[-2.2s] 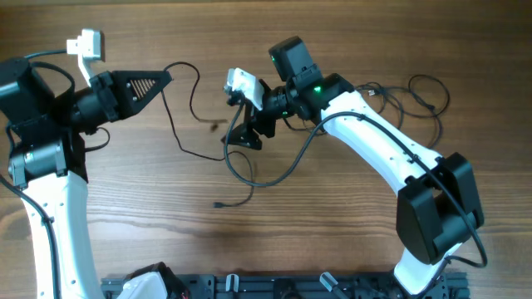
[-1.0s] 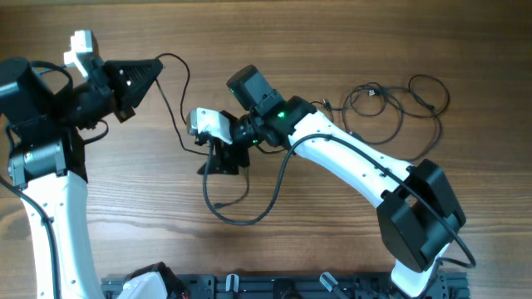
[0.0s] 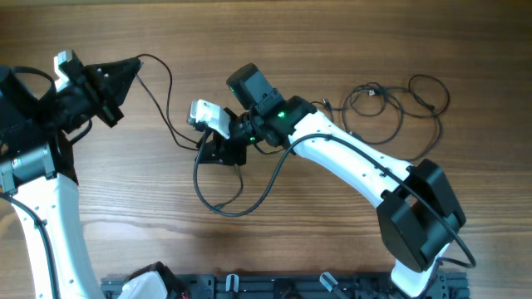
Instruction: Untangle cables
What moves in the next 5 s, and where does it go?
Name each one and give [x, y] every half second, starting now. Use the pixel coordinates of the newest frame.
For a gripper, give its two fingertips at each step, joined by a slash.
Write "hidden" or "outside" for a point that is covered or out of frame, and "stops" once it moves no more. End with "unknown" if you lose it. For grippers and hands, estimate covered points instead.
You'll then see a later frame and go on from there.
short black cable: [192, 136] [211, 149] [287, 104] [499, 90] [529, 145] [512, 188] stops
thick long black cable: [399, 118] [399, 118] [399, 118] [399, 118] [399, 118] [399, 118] [399, 118] [399, 118] [351, 141] [351, 135] [351, 132]
thin curly black cable: [351, 112] [351, 112] [351, 112] [351, 112] [351, 112] [351, 112] [351, 112] [351, 112] [321, 154] stops
robot's left gripper: [139, 62]/[139, 62] [148, 81]/[130, 43] [150, 105]/[146, 69] [147, 133]/[150, 92] [178, 135]/[195, 99] [182, 133]/[201, 98] [180, 134]/[200, 99] [178, 140]/[199, 105] [171, 142]/[192, 107] [170, 146]/[192, 110] [167, 145]/[189, 109]
robot's right gripper: [197, 160]/[198, 148] [198, 152]/[198, 152] [286, 88]/[286, 87] outside outside [530, 148]/outside [493, 91]/[513, 117] [390, 88]/[423, 100] [271, 116]/[299, 112] [293, 79]/[327, 80] [329, 105]/[355, 111]

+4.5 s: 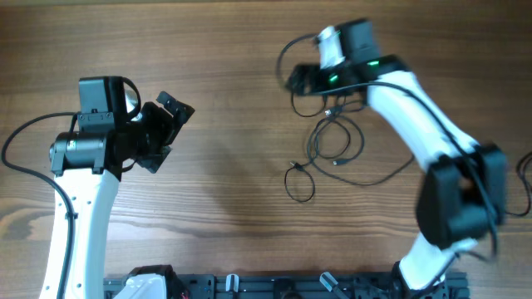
thick long black cable: [351, 135] [351, 132] [352, 131] [352, 131] [352, 132] [351, 132] [328, 115] [301, 99] [300, 91] [314, 83] [327, 75]
thin curly black cable: [320, 156] [320, 156] [320, 156] [320, 156] [320, 157] [317, 160] [286, 138] [255, 118] [253, 113] [263, 111] [273, 108]
robot's left gripper: [170, 146]/[192, 110] [167, 145]/[189, 109] [167, 145]/[189, 109] [167, 145]/[189, 109] [167, 145]/[189, 109] [167, 145]/[189, 109] [167, 145]/[189, 109] [186, 136]/[210, 104] [235, 131]/[253, 117] [251, 144]/[276, 134] [262, 109]/[301, 105]
robot's right gripper: [293, 79]/[327, 80] [329, 105]/[355, 111] [299, 134]/[318, 132] [298, 152]/[317, 148] [297, 157]/[317, 153] [292, 160]/[311, 157] [277, 134]/[277, 134] [243, 76]/[243, 76] [239, 75]/[239, 75] [284, 19]/[284, 19] [287, 22]/[287, 22]

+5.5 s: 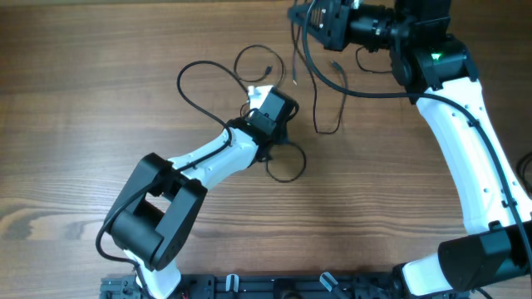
thick long black cable: [329, 74] [432, 62] hidden [498, 50] [503, 47] [500, 41] [490, 35] stops
thin curly black cable: [269, 115] [269, 115] [269, 115] [269, 115] [269, 115] [269, 115] [269, 115] [269, 115] [269, 115] [268, 115] [325, 90]
robot's left gripper: [270, 124]/[271, 124] [256, 136]/[274, 134] [247, 137]/[284, 134] [247, 136]/[284, 133] [247, 136]/[284, 133] [247, 136]/[284, 133] [248, 135]/[284, 133] [158, 113]/[197, 93] [116, 127]/[152, 98] stops
robot's right gripper: [291, 12]/[291, 12] outside outside [493, 8]/[519, 30] outside [517, 67]/[518, 68] [469, 31]/[488, 55] [316, 64]/[343, 67] [242, 139]/[257, 113] [246, 134]/[252, 123] [297, 35]/[298, 34]

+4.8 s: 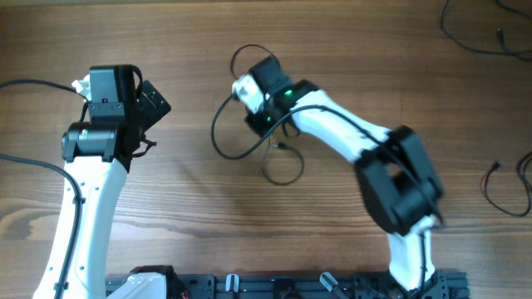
thin curly black cable: [267, 115] [391, 62] [431, 71] [434, 81] [434, 87] [434, 93] stops
robot's right gripper: [253, 119]/[253, 119] [402, 3]/[402, 3] [457, 35]/[458, 35] [441, 80]/[463, 100] [479, 57]/[480, 57] [472, 78]/[472, 78] [462, 88]/[463, 88] outside [432, 85]/[490, 76] [448, 123]/[519, 98] [470, 261]/outside

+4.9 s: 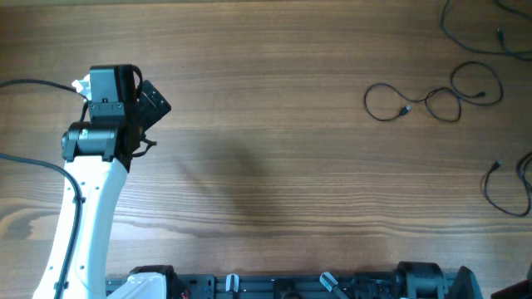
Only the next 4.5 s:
robot's left gripper: [116, 126]/[152, 98] [116, 126]/[152, 98] [116, 126]/[152, 98] [116, 126]/[152, 98] [117, 126]/[153, 98] [113, 161]/[152, 148] [146, 158]/[189, 158] [150, 157]/[193, 160] [150, 157]/[193, 160] unknown
robot's right gripper: [472, 262]/outside [417, 153]/[467, 150] [389, 150]/[431, 152] [381, 154]/[427, 150] stops

